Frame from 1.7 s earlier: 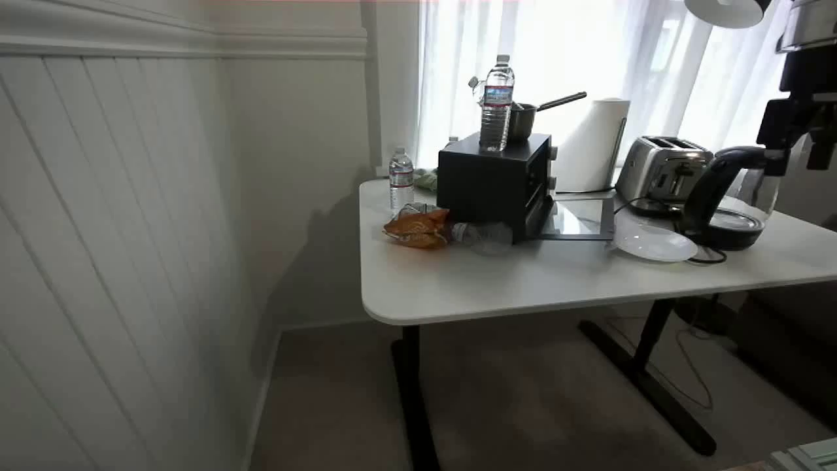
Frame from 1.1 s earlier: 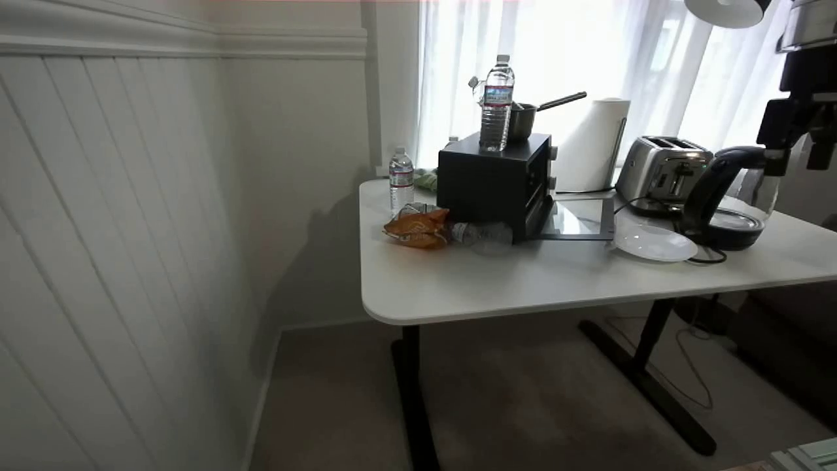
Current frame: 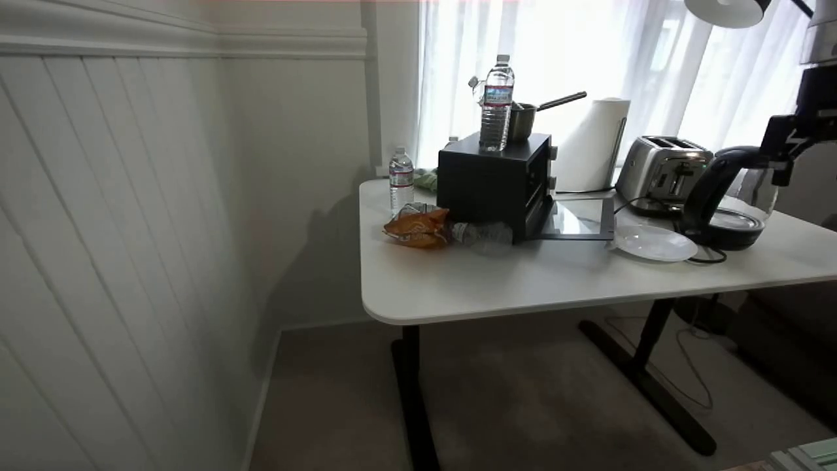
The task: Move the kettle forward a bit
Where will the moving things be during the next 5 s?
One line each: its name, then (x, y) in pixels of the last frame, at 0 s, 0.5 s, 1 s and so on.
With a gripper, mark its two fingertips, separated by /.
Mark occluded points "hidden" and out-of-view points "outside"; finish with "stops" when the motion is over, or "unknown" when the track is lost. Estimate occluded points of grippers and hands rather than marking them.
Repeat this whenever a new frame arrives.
gripper: outside/(781, 185) (825, 195)/(763, 195) (803, 219)/(745, 216) (784, 241)/(730, 237) (795, 246)/(739, 242) (793, 245)/(737, 241) (777, 239)/(724, 234) (772, 241)/(720, 236) (764, 249)/(714, 242) (752, 251)/(703, 241) (743, 250)/(697, 239)

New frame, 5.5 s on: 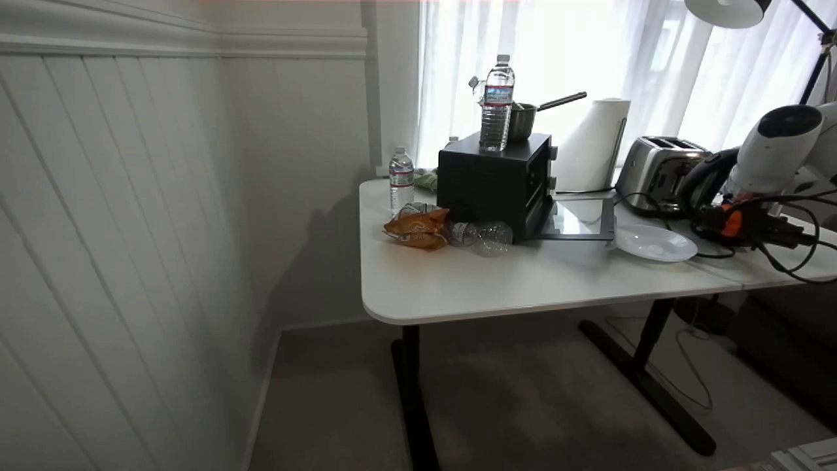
glass kettle with black handle: (728, 198) (742, 196) (752, 194) (761, 191) (770, 188) stops
gripper: (749, 247)/(703, 236) (759, 243)/(713, 233) (773, 239)/(727, 231) (793, 234)/(746, 229) (790, 235)/(745, 230) (783, 229)/(741, 226) (788, 235)/(745, 231) (796, 239)/(750, 235) (809, 245)/(758, 242) (812, 245)/(757, 242) (800, 215)/(743, 213)

